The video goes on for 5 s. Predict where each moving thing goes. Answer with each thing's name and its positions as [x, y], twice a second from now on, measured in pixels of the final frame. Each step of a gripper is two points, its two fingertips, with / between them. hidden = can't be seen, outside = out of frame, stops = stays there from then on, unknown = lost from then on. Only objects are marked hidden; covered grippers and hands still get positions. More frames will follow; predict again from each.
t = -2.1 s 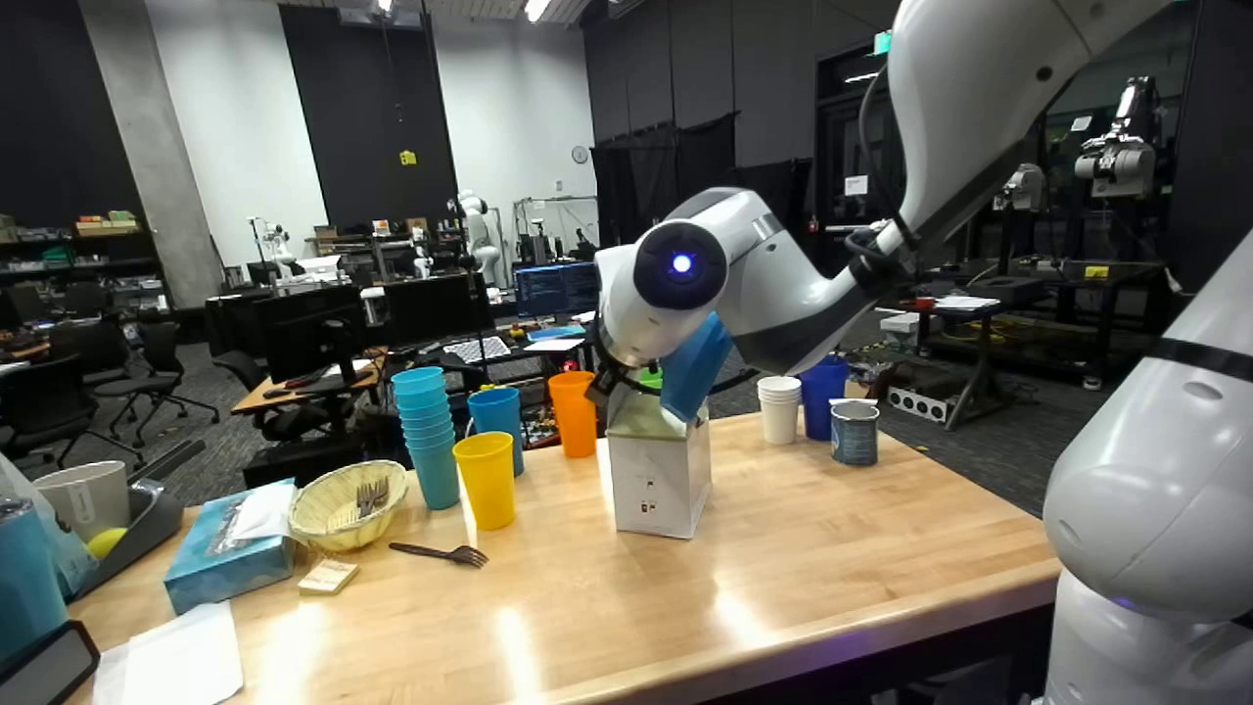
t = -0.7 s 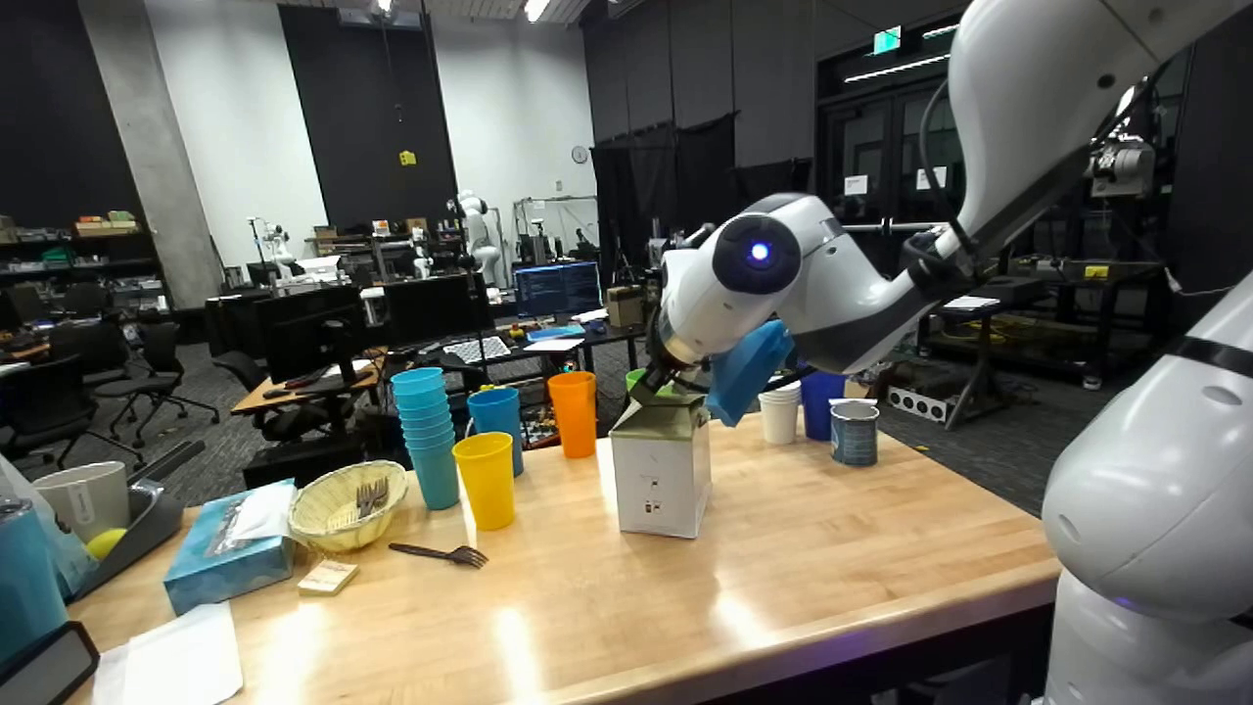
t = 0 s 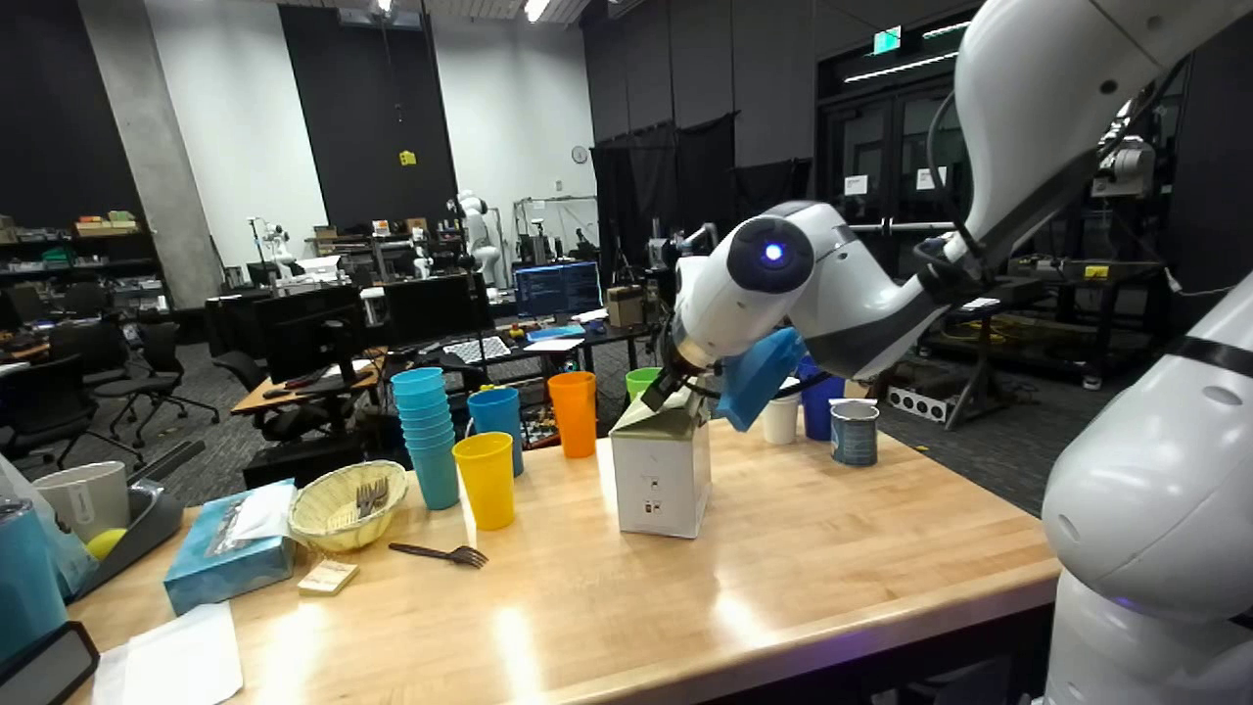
gripper: [690, 357]/[653, 398] [701, 360]/[664, 398] [708, 374]/[671, 408] [708, 381]/[671, 413] [706, 383]/[668, 413] [691, 370]/[654, 404] [681, 341]/[644, 377] [678, 352]/[647, 381] [671, 359]/[637, 385] [643, 354]/[593, 356] [640, 352]/[589, 349]

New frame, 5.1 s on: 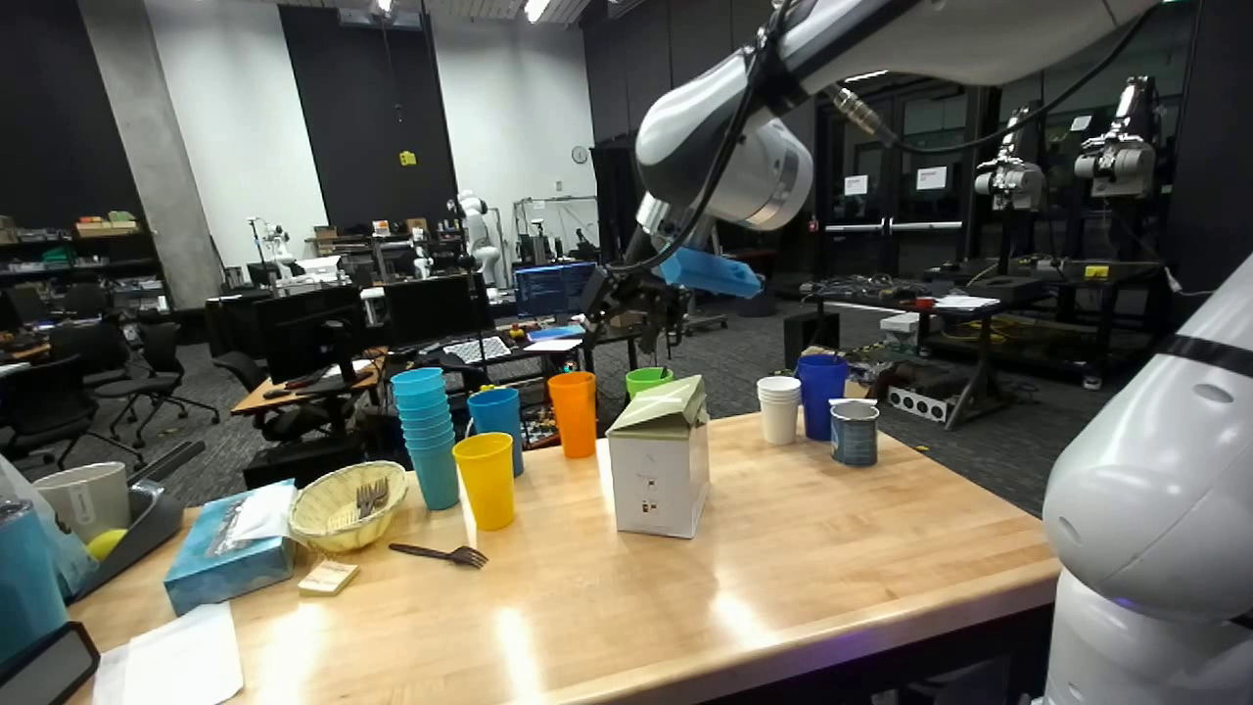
gripper: [640, 352]/[589, 349] [640, 357]/[583, 337] [658, 357]/[603, 329] [673, 363]/[619, 334] [676, 369]/[622, 339] [688, 377]/[630, 350] [687, 374]/[628, 347] [674, 371]/[617, 339] [717, 376]/[659, 353] [737, 400]/[680, 381] [727, 392]/[672, 373]

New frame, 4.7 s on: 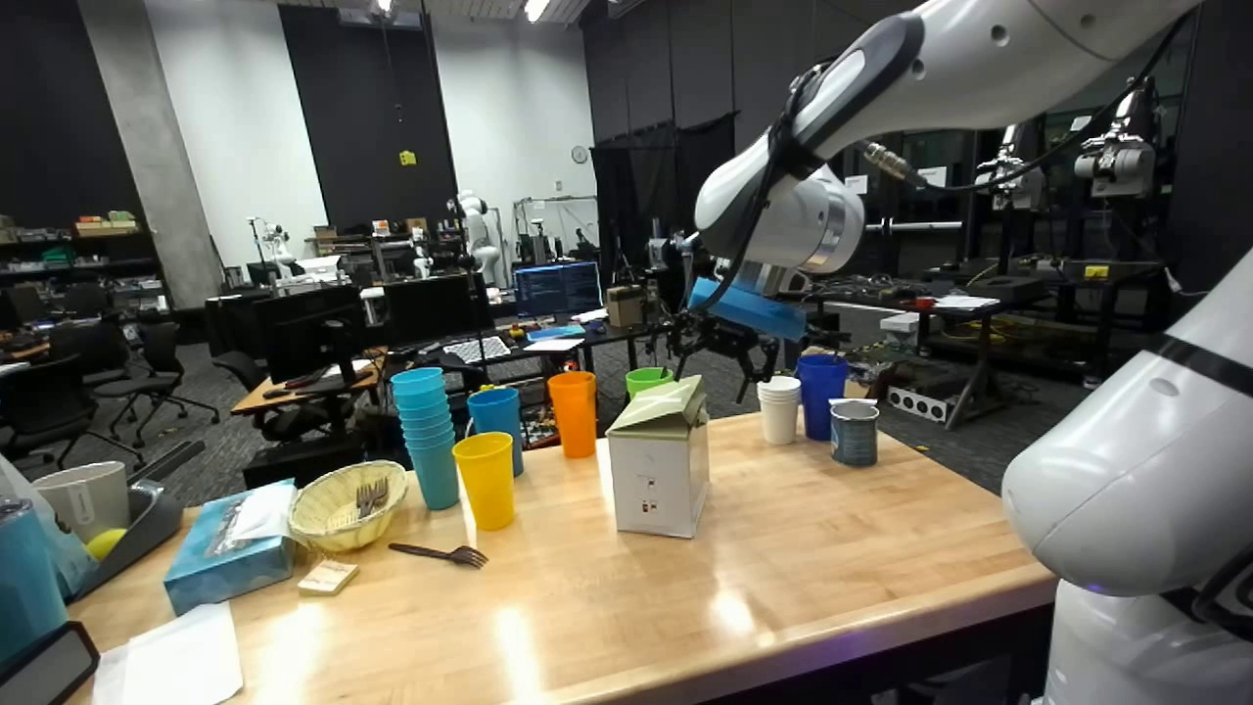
gripper: [735, 402]/[679, 383] [716, 387]/[662, 367] [698, 392]/[646, 370] [697, 397]/[645, 374] [699, 393]/[649, 369] [706, 402]/[655, 379] [701, 411]/[648, 389] [712, 380]/[658, 363] [712, 379]/[657, 363] [703, 390]/[647, 373] [700, 386]/[645, 367]

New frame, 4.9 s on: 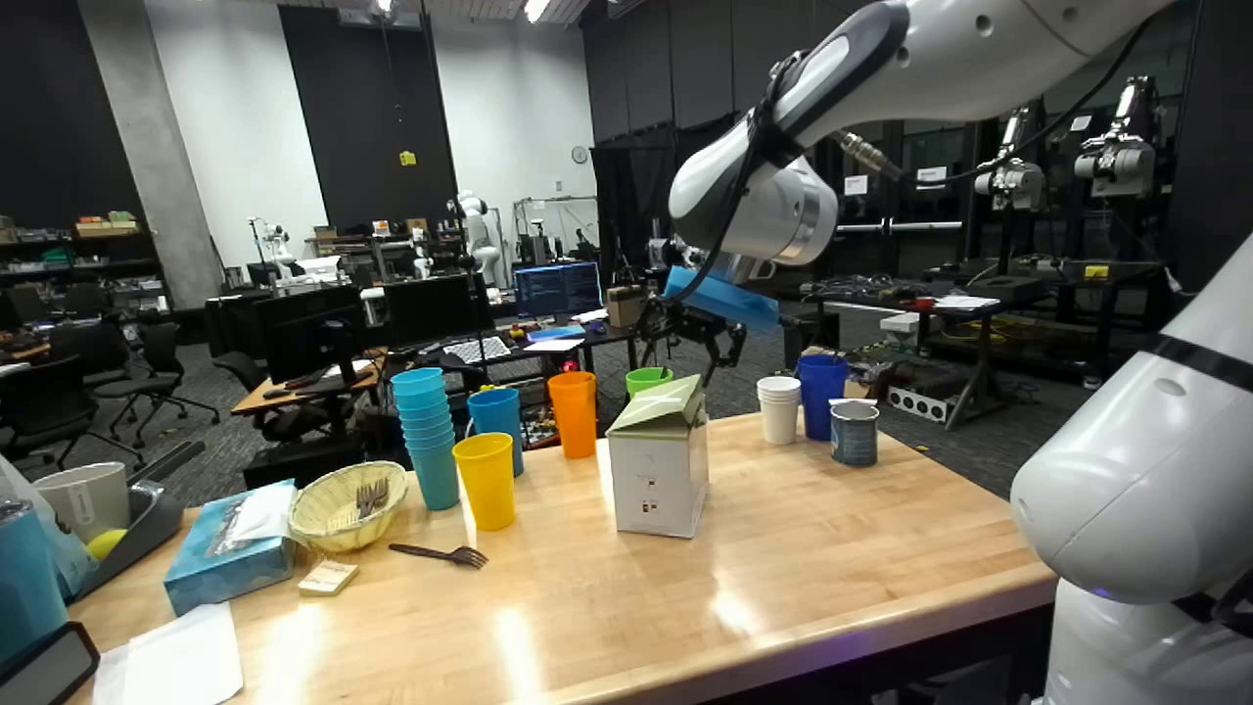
gripper: [701, 385]/[645, 367] [699, 394]/[643, 374] [694, 412]/[638, 391] [680, 417]/[654, 407] [668, 409]/[666, 408] [672, 403]/[658, 397] [695, 404]/[651, 389] [712, 395]/[655, 379] [705, 378]/[647, 364] [688, 370]/[649, 362] [671, 368]/[667, 368]

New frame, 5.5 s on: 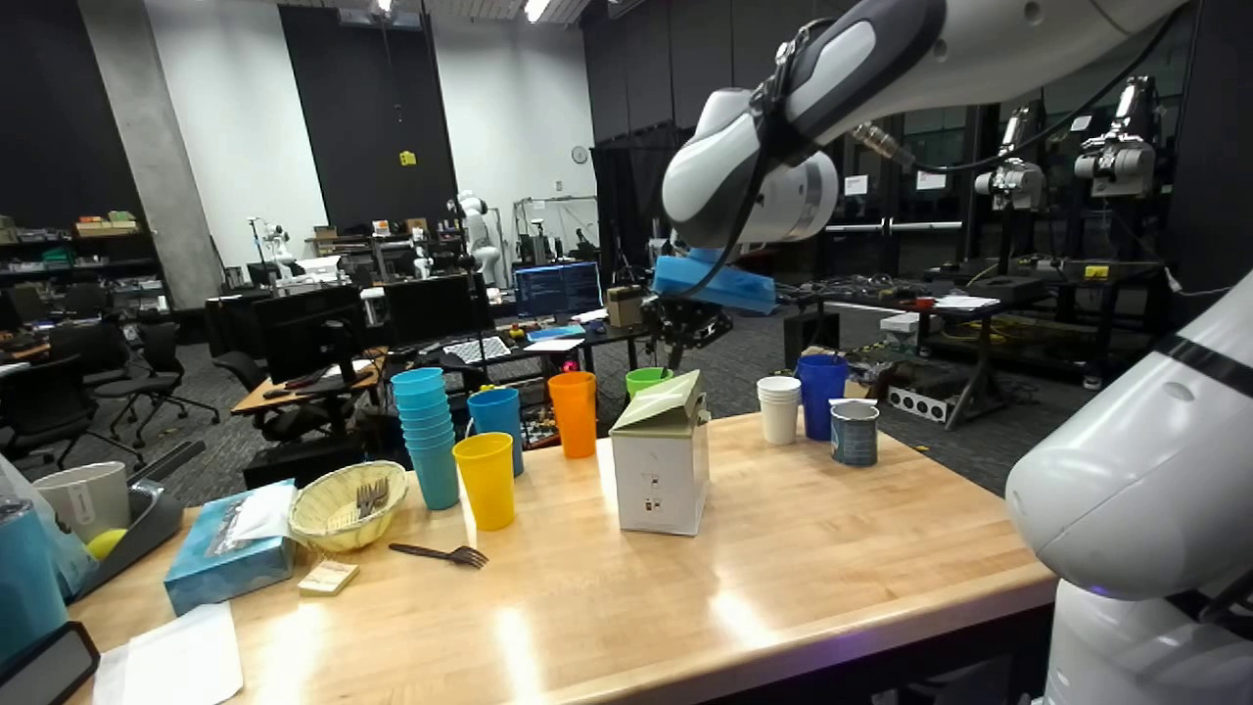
gripper: [672, 368]/[672, 368] [681, 371]/[680, 371] [695, 387]/[694, 387] [702, 410]/[701, 410] [703, 413]/[703, 413] [706, 413]/[705, 413] [723, 394]/[722, 394] [752, 395]/[752, 395] [771, 423]/[751, 419] [756, 429]/[712, 409] [747, 448]/[701, 418]

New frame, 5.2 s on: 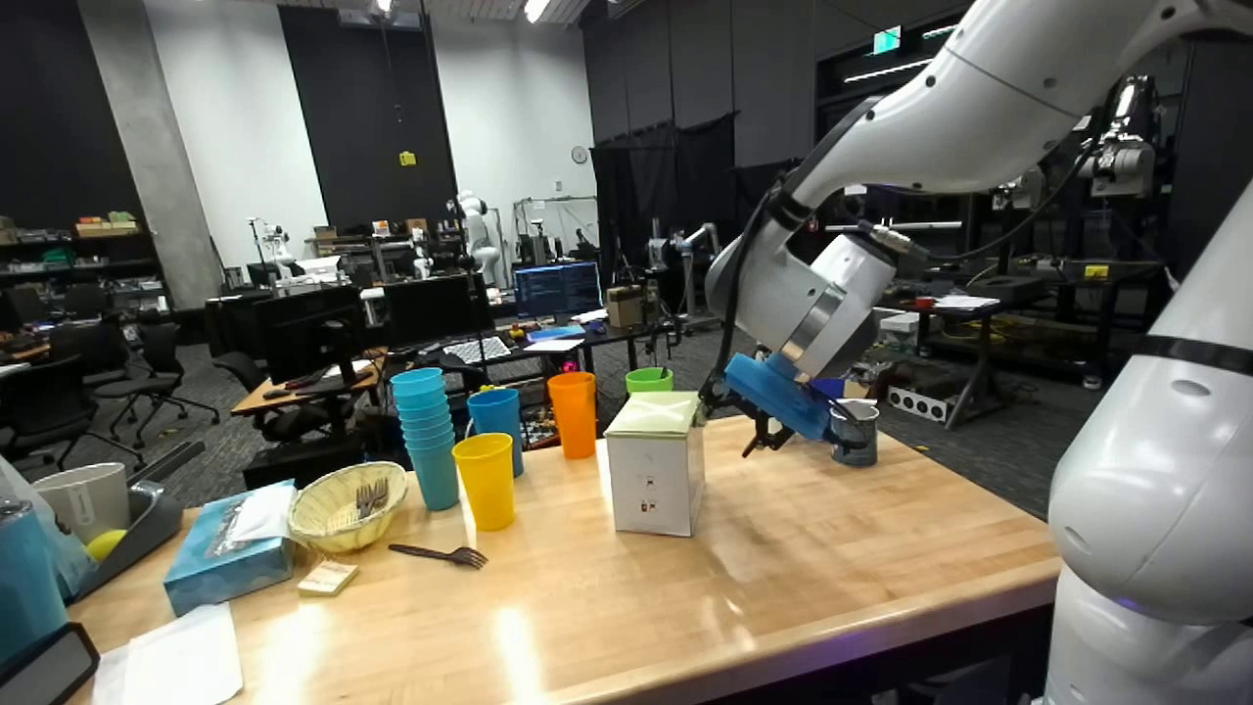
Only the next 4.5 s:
gripper: [742, 454]/[702, 426] [730, 458]/[717, 448] [729, 462]/[729, 462] [729, 464]/[729, 463] [699, 413]/[699, 413] [680, 380]/[680, 379] [682, 366]/[682, 366] [706, 376]/[706, 376] [743, 371]/[742, 371] [788, 364]/[787, 364]

